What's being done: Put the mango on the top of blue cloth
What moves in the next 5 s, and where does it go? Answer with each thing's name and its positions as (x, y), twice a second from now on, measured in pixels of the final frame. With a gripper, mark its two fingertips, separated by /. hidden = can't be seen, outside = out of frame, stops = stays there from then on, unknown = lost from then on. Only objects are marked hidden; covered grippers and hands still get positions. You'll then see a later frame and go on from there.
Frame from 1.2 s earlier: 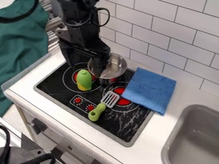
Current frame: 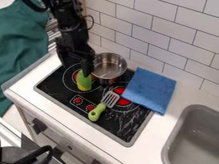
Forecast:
green and yellow toy mango: (84, 80) (84, 80) (84, 80) (83, 81) (81, 83) (92, 64) (122, 67) (137, 74) (139, 78) (140, 80) (141, 83)
black robot gripper: (66, 67)/(86, 77) (67, 73)/(87, 82) (68, 78)/(88, 86) (68, 82)/(88, 89) (69, 85)/(87, 91) (81, 66)/(99, 73) (111, 67)/(127, 76) (126, 74)/(141, 84) (123, 71)/(140, 81) (116, 65)/(137, 76) (109, 59)/(134, 71)

